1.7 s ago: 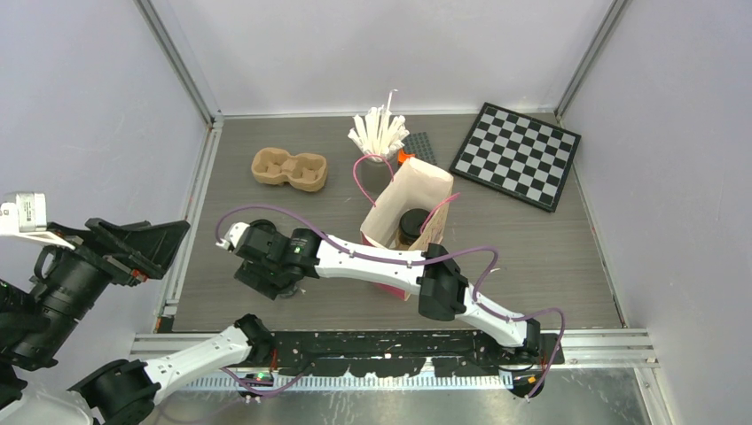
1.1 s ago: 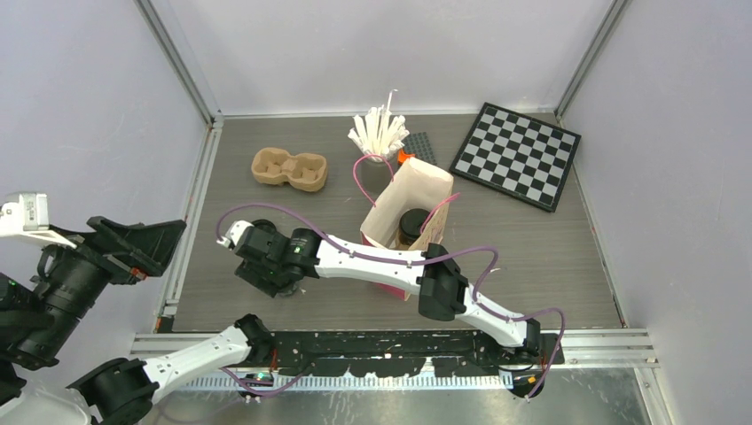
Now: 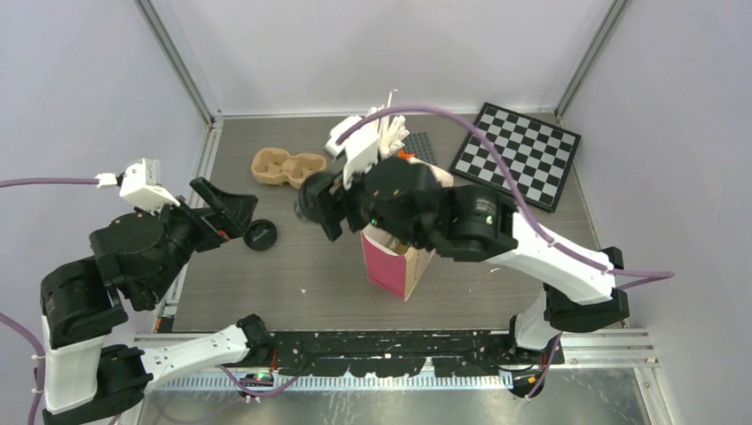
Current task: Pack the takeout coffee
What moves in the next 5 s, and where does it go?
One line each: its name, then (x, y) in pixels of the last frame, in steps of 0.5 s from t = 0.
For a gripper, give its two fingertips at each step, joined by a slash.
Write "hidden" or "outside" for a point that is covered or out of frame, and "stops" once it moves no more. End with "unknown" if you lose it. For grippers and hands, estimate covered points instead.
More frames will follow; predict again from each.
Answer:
paper bag with pink handles: (407, 229) (407, 229) (407, 229) (405, 229) (404, 229) (405, 229) (405, 229) (400, 228) (376, 227) (367, 245) (379, 268)
black lidded coffee cup: (314, 198) hidden hidden (433, 127) (443, 155) (453, 168) (458, 167) (461, 170) (475, 182) (475, 209) (462, 232)
black lidded coffee cup: hidden (412, 225) (412, 225) (412, 225) (412, 225) (412, 225) (412, 225) (408, 224) (385, 224) (375, 245) (388, 269)
robot's left gripper: (219, 207)/(256, 195) (289, 208)/(318, 196) (350, 244)/(369, 231) (364, 245)/(378, 237) (334, 216)/(335, 216) (339, 220)/(348, 214) (355, 245)/(368, 233) (364, 237)/(366, 236) (330, 220)/(331, 220) (323, 236)/(324, 236) (332, 250)/(333, 250)
robot's right gripper: (314, 205)/(346, 178) (366, 120)/(404, 103) (405, 122)/(445, 109) (426, 132)/(467, 120) (438, 159)/(477, 147) (448, 162)/(488, 152) (453, 163)/(493, 152) (452, 166)/(492, 155) (475, 166)/(515, 160) (464, 208)/(498, 205) (456, 223)/(487, 222)

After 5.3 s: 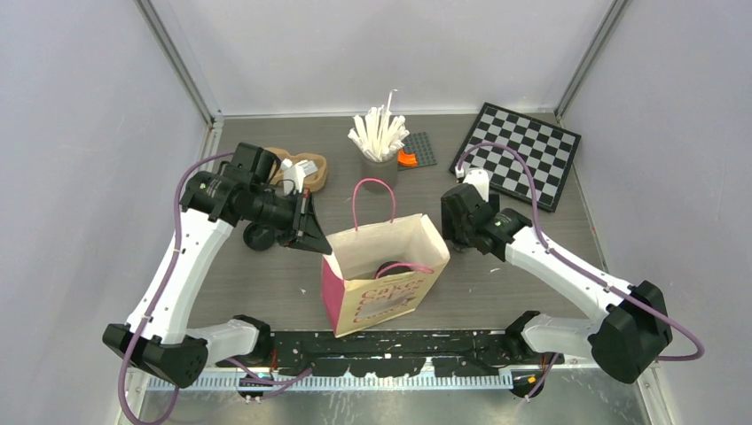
paper bag with pink handles: (383, 274) (376, 263) stops
robot's left gripper: (331, 251)/(331, 251) (332, 233)/(334, 232) (326, 217)/(338, 215) (321, 215)/(337, 212) stops

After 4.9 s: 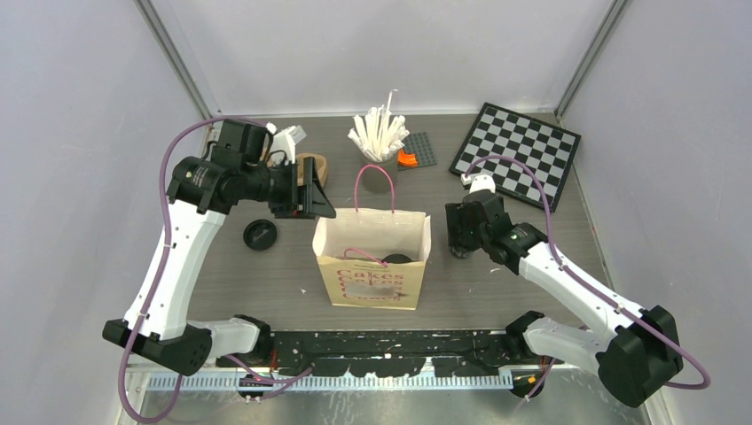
paper bag with pink handles: (372, 258) (372, 258) (372, 258) (372, 258) (375, 258) (383, 256) (391, 255) (399, 248) (405, 239) (390, 260) (396, 268)
black lidded coffee cup: (461, 239) (461, 238) (466, 231) (466, 202) (451, 185) (423, 202) (396, 220) (395, 226) (407, 227) (391, 250) (383, 276)
robot's left gripper: (316, 216)/(335, 213) (315, 216)/(334, 214) (312, 219)/(331, 217) (307, 228)/(326, 225) (310, 230)/(325, 227) (313, 230)/(327, 228) (337, 223)/(338, 223) (358, 210)/(358, 210) (362, 200)/(366, 198) (335, 220)/(348, 217) (320, 259)/(335, 253)
robot's right gripper: (454, 232)/(485, 227) (453, 232)/(484, 228) (455, 232)/(484, 228) (462, 187)/(496, 184) (446, 174)/(476, 171) (379, 216)/(405, 204) (374, 229)/(398, 205) (400, 239)/(422, 212) (401, 239)/(422, 211) (388, 262)/(406, 230) (379, 279)/(396, 246)

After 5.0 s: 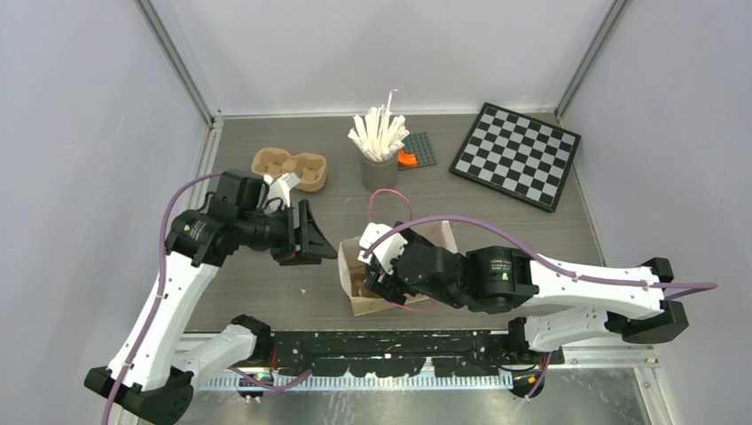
paper bag with pink handles: (397, 269) (401, 271) (404, 273) (405, 271) (405, 269) (407, 242) (402, 258) (402, 260) (398, 263) (394, 267) (391, 270)
black lidded coffee cup: (382, 278) hidden hidden hidden hidden hidden hidden hidden hidden (367, 257) (364, 259)
robot's left gripper: (322, 260)/(336, 253) (337, 258)/(348, 252) (340, 265)/(357, 260) (340, 271)/(352, 269) (355, 249)/(355, 249) (358, 234)/(363, 236) (338, 253)/(351, 258) (339, 267)/(353, 269) (346, 266)/(346, 266) (345, 269)/(345, 269) (340, 277)/(344, 281)
robot's right gripper: (379, 279)/(396, 246) (378, 285)/(395, 253) (379, 284)/(398, 252) (381, 282)/(400, 251) (382, 272)/(400, 241) (390, 266)/(405, 234) (381, 275)/(392, 242) (376, 276)/(385, 243) (376, 278)/(378, 245) (368, 278)/(367, 246) (370, 278)/(368, 247)

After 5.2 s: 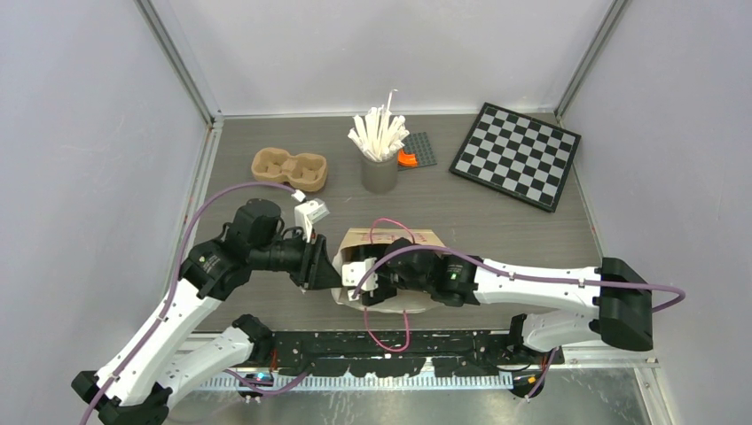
paper bag with pink handles: (390, 270) (390, 270) (390, 270) (390, 269) (390, 269) (390, 269) (389, 268) (389, 268) (391, 268) (392, 264) (396, 255)
robot's left gripper: (338, 277)/(344, 282) (340, 280)/(341, 281) (340, 279)/(340, 280) (338, 278)/(339, 278) (339, 278)/(339, 278) (338, 276)/(339, 276) (339, 275)/(339, 275) (340, 275)/(340, 275) (342, 275)/(342, 275) (344, 273)/(345, 273) (346, 267)/(346, 267)
robot's right gripper: (369, 279)/(368, 248) (368, 276)/(368, 245) (368, 274)/(367, 244) (367, 273)/(367, 243) (369, 273)/(369, 243) (368, 272)/(369, 242) (369, 274)/(370, 240) (372, 275)/(373, 240) (376, 277)/(378, 241) (381, 277)/(386, 240) (381, 269)/(391, 232)

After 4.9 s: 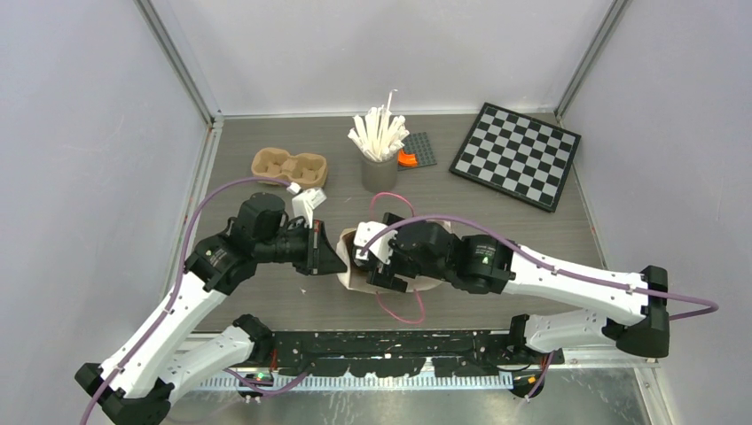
paper bag with pink handles: (396, 256) (396, 243) (379, 224) (371, 220) stops
black lidded coffee cup: (369, 250) (368, 247) (363, 240) (358, 238) stops
robot's left gripper: (346, 267)/(346, 267) (349, 258)/(350, 258) (354, 240)/(356, 240) (336, 230)/(352, 226) (308, 187)/(341, 189) (286, 195)/(322, 195) (284, 193)/(322, 191) (298, 241)/(329, 243) (290, 254)/(321, 257) stops
robot's right gripper: (381, 270)/(391, 233) (379, 257)/(399, 221) (388, 220)/(422, 189) (420, 202)/(465, 190) (460, 179)/(505, 181) (474, 187)/(515, 192) (428, 138)/(474, 135) (380, 122)/(399, 120) (375, 115)/(388, 113) (380, 113)/(381, 113) (388, 93)/(388, 93)

